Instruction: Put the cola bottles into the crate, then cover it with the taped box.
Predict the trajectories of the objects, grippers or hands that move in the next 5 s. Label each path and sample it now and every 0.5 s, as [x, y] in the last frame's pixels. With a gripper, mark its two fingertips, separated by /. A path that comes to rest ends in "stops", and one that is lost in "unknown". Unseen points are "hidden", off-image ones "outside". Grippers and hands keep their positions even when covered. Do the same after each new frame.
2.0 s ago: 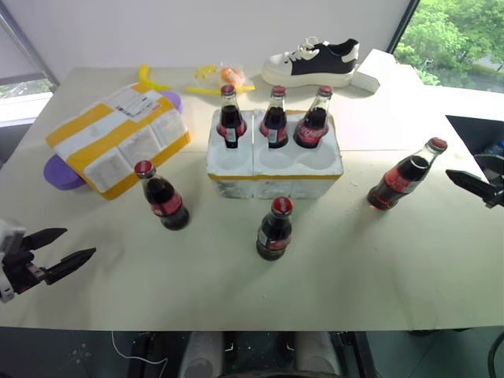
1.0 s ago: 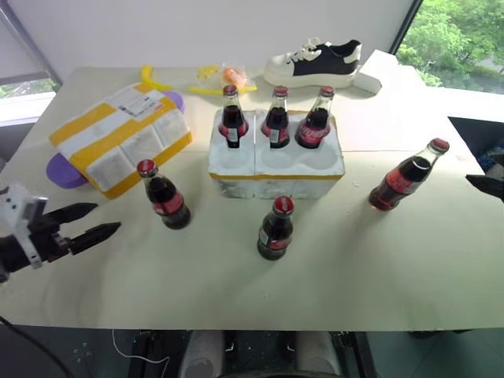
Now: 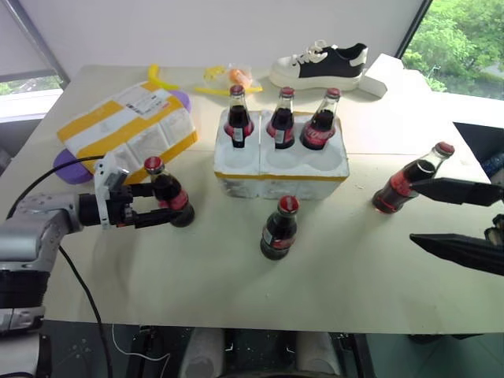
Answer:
glass cola bottle: [169, 196] [171, 194] [190, 168] [231, 114] [246, 113] [247, 135] [241, 145] [239, 150] stops
left gripper: [168, 188]/[182, 212] [177, 186]/[191, 209] [196, 164]/[208, 186] [235, 114]/[247, 138] [251, 112]/[261, 137] [251, 130]/[258, 154] [246, 136]/[253, 163] [215, 160]/[215, 193] [197, 199]/[191, 239] [209, 190]/[206, 231] [213, 187]/[211, 228]
right gripper: [409, 186]/[409, 236] [400, 191]/[401, 241] [396, 192]/[397, 243] [393, 187]/[391, 238] [407, 163]/[397, 212] [400, 161]/[384, 203] [403, 162]/[387, 203] [384, 176]/[370, 216] [327, 201]/[322, 243] [290, 208]/[286, 246] [283, 209]/[273, 240]

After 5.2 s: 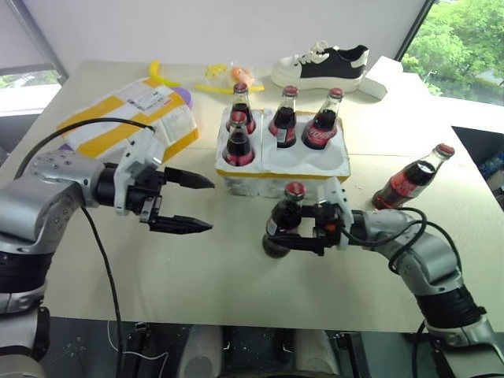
glass cola bottle: [283, 223] [301, 167] [303, 121] [286, 144] [286, 151] stops
left gripper: [215, 186]/[213, 227] [217, 179]/[217, 218] [219, 169]/[222, 208] [220, 157]/[226, 195] [221, 150]/[227, 188] [225, 142]/[230, 182] [224, 142]/[229, 181] [223, 142]/[227, 180] [222, 143]/[226, 181] [218, 145]/[224, 185] [214, 143]/[221, 184]
right gripper: [280, 209]/[268, 238] [296, 158]/[282, 181] [295, 116]/[280, 133] [293, 132]/[277, 153] [325, 133]/[305, 161] [362, 184]/[342, 212] [402, 190]/[376, 210] [441, 196]/[410, 208] [465, 195]/[430, 202] [435, 182]/[405, 187] [423, 177]/[394, 183]

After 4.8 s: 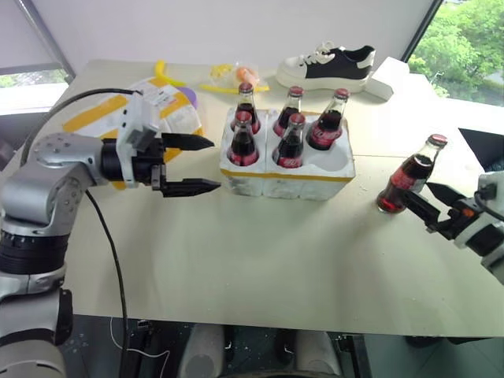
glass cola bottle: [408, 177] [413, 183] [410, 182] [402, 83] [333, 137] [320, 152] stops
white foam box with yellow tape: [127, 135] [127, 135] [127, 135] [127, 135] [127, 135] [127, 135] [127, 135] [127, 135] [130, 130] [129, 130] [133, 98]
left gripper: [214, 144]/[221, 184] [213, 143]/[220, 183] [213, 142]/[221, 182] [214, 142]/[223, 182] [209, 141]/[219, 181] [199, 144]/[211, 183] [63, 151]/[98, 187] [52, 168]/[72, 188] [79, 154]/[96, 174] [82, 153]/[94, 168] [73, 111]/[87, 127]
right gripper: [425, 183]/[396, 188] [419, 169]/[391, 176] [410, 169]/[388, 172] [391, 73]/[370, 79] [324, 128]/[306, 144] [315, 135]/[295, 159] [388, 102]/[374, 139] [353, 128]/[350, 175] [365, 124]/[359, 172] [366, 133]/[361, 182] [371, 137]/[366, 185]

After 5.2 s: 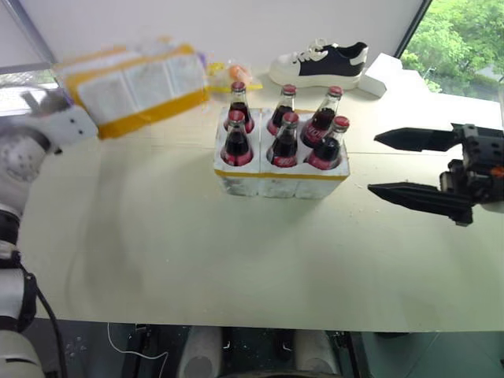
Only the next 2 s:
white foam box with yellow tape: [135, 86] [230, 48] [297, 72] [291, 115] [287, 121]
left gripper: [69, 94]/[83, 111] [139, 52]/[148, 73] [201, 62]/[205, 83] [206, 93]/[210, 123] [187, 101]/[197, 146]
right gripper: [373, 139]/[368, 187] [379, 134]/[369, 179] [382, 132]/[368, 175] [383, 134]/[367, 175] [387, 138]/[372, 176]

